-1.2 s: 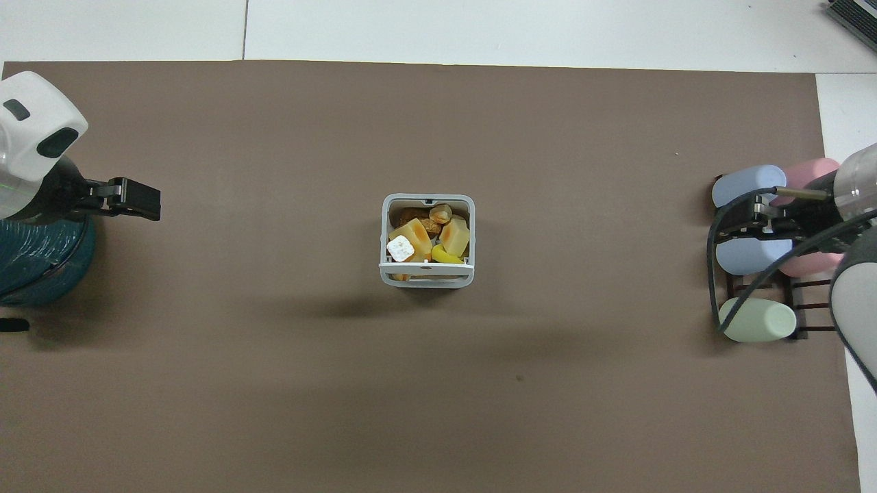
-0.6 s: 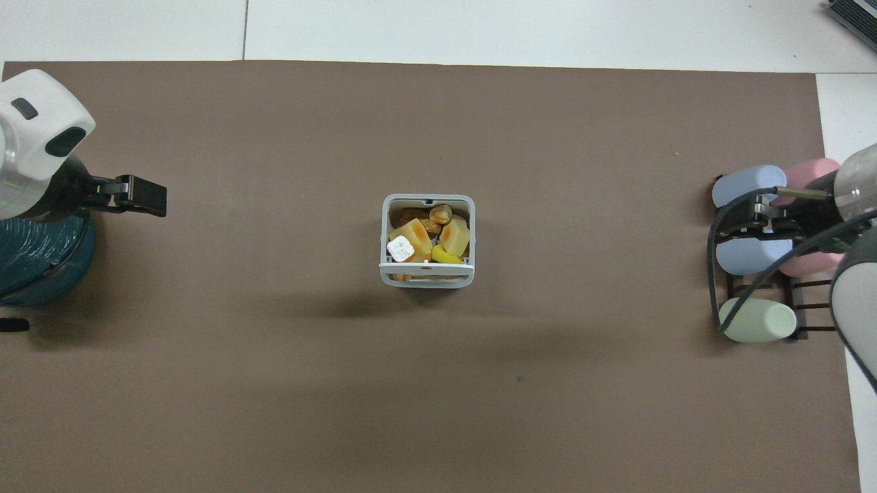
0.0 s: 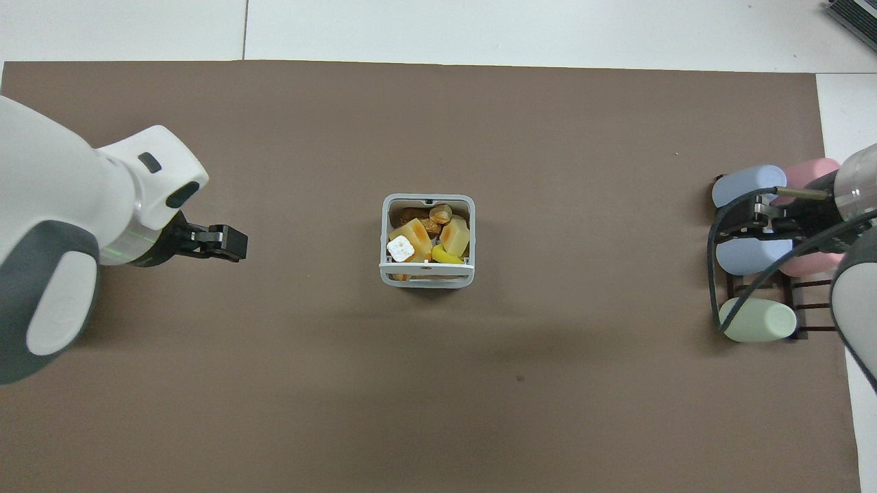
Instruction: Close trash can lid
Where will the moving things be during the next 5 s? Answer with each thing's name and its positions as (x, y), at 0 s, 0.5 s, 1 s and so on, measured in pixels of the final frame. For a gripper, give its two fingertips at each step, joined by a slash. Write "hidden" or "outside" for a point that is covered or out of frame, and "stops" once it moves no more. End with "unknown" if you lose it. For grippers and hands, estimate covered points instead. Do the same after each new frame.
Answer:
white trash can lid: (428, 273) (428, 273) (428, 273) (428, 273) (428, 266) (428, 249) (428, 241) stops
left gripper: (245, 248)/(245, 245) (327, 291)/(327, 289) (405, 325)/(405, 322) (443, 313)/(443, 310) (454, 279)/(454, 276) (443, 242)/(443, 239) (442, 225)/(441, 222) (445, 222)/(443, 219) (445, 218)/(445, 215) (413, 199)/(413, 196) (296, 183)/(296, 180)

